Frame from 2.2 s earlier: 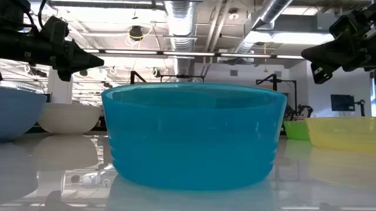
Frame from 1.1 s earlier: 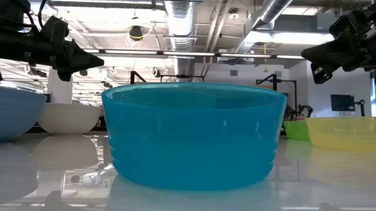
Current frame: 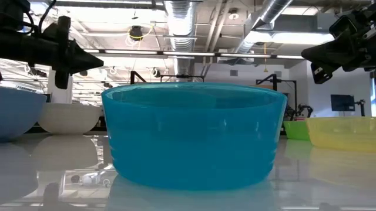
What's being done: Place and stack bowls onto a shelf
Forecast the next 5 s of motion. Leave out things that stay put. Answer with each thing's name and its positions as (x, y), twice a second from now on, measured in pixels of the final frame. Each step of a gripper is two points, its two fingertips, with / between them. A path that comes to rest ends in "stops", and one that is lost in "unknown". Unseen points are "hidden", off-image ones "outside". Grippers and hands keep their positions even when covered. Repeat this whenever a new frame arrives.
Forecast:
green translucent bowl: (305, 130) (305, 130) (305, 130) (305, 130) (305, 130) (305, 130) (291, 94) (273, 48) (236, 63) (235, 76) (236, 79)
robot's left gripper: (102, 63)/(102, 63) (98, 55)/(98, 55) (97, 51)/(97, 51) (101, 35)/(101, 34) (119, 39)/(122, 34) (131, 32)/(133, 28) (145, 32)/(148, 29) stops
robot's right gripper: (304, 56)/(302, 57) (295, 44)/(294, 45) (289, 50)/(289, 51) (304, 81)/(309, 84) (317, 116)/(332, 117) (324, 132)/(330, 132) (333, 115)/(334, 115) (283, 51)/(283, 51) (246, 69)/(247, 69) (246, 77)/(252, 79) (276, 50)/(286, 54)

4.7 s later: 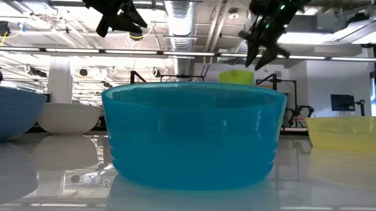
yellow translucent bowl: (345, 134) (345, 134) (345, 134) (347, 134) (307, 96) (267, 59) (244, 44) (235, 35) (230, 40) (231, 50) (236, 62)
robot's left gripper: (143, 30)/(147, 26) (148, 35)/(151, 32) (178, 37)/(180, 33) (193, 44)/(196, 40) (201, 36)/(203, 31) (209, 26)/(213, 19) (225, 30)/(233, 24) (224, 26)/(225, 26) (216, 31)/(216, 31) (225, 51)/(225, 51) (224, 60)/(224, 60)
robot's right gripper: (247, 64)/(256, 68) (301, 56)/(311, 60) (343, 105)/(353, 109) (346, 131)/(354, 134) (308, 103)/(308, 103) (274, 60)/(274, 60) (255, 43)/(256, 43) (247, 26)/(249, 26) (250, 1)/(259, 5) (258, 5)/(269, 9) (263, 13)/(274, 16)

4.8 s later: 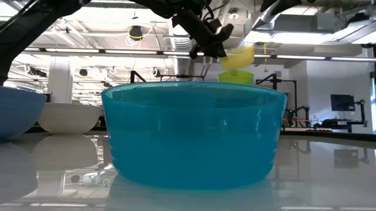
yellow translucent bowl: (237, 57) (234, 70) (233, 77) stops
pink translucent bowl: hidden hidden hidden hidden hidden hidden hidden hidden (236, 54) (233, 74) (233, 74)
robot's left gripper: (226, 59)/(226, 59) (222, 62)/(224, 61) (215, 64)/(222, 62) (207, 42)/(211, 40) (205, 43)/(209, 41) (204, 43)/(209, 41) (199, 29)/(203, 26) (190, 24)/(194, 20) (182, 32)/(186, 28) (180, 31)/(184, 27) (173, 26)/(176, 23)
robot's right gripper: (262, 11)/(272, 14) (263, 13)/(273, 17) (262, 12)/(272, 17) (324, 57)/(328, 65) outside outside outside (260, 42)/(261, 42) (245, 63)/(246, 63) (239, 71)/(244, 73) (237, 66)/(243, 69)

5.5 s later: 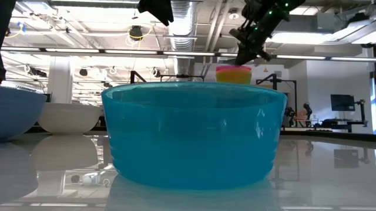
white bowl: (69, 118) (69, 118) (69, 118) (69, 118) (70, 117) (75, 114) (92, 106) (131, 75) (164, 56) (170, 72) (174, 71)
robot's left gripper: (169, 25)/(172, 23) (164, 27)/(168, 25) (152, 25)/(155, 22) (90, 75)/(97, 74) (68, 103)/(77, 104) (62, 117)/(66, 119) (75, 93)/(75, 93) (120, 34)/(120, 34) (150, 59)/(150, 59) (158, 73)/(158, 73) (151, 65)/(155, 64)
robot's right gripper: (235, 65)/(237, 66) (235, 59)/(237, 60) (240, 40)/(241, 41) (233, 34)/(234, 36) (237, 32)/(239, 34) (240, 34)/(241, 36) (241, 34)/(242, 36) (241, 34)/(242, 36) (250, 26)/(252, 28) (261, 23)/(263, 25) (266, 23)/(268, 25)

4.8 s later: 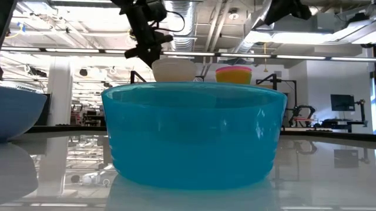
grey-green bowl: (169, 119) (169, 119) (169, 119) (169, 119) (175, 105) (189, 69) (193, 51) (191, 46) (178, 42) (176, 62) (176, 67)
robot's left gripper: (156, 71)/(158, 70) (144, 41)/(149, 39) (136, 31)/(142, 28) (135, 36)/(141, 33) (133, 38)/(138, 34) (174, 28)/(178, 21) (179, 38)/(183, 36) (179, 38)/(179, 38) (165, 27)/(165, 27) (163, 64)/(163, 64) (157, 59)/(161, 57)
robot's right gripper: (265, 23)/(267, 25) (262, 24)/(263, 25) (222, 43)/(225, 49) (196, 95)/(200, 103) (195, 112)/(195, 112) (204, 52)/(204, 52) (213, 46)/(214, 46) (206, 28)/(209, 29) outside (213, 5)/(221, 10) (219, 11)/(227, 18)

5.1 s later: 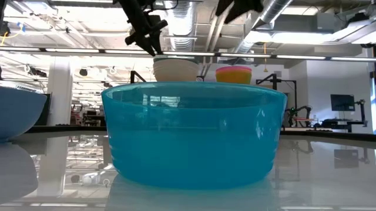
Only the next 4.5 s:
turquoise translucent bowl: (194, 135) (194, 135) (194, 135) (194, 135) (223, 114) (225, 56) (218, 38) (227, 56) (234, 71) (234, 72)
robot's left gripper: (156, 56)/(161, 54) (157, 43)/(161, 40) (139, 15)/(143, 10) (119, 1)/outside (120, 4)/outside (121, 6)/outside (116, 13)/(122, 5) (116, 21)/(121, 15) (120, 34)/(124, 30) (73, 60)/(68, 56)
robot's right gripper: (218, 16)/(226, 24) (217, 49)/(226, 61) (226, 54)/(231, 69) (210, 82)/(215, 101) (223, 133)/(225, 143) (221, 88)/(221, 89) (225, 38)/(225, 39) (244, 66)/(244, 66) (240, 66)/(248, 70) (234, 29)/(240, 39)

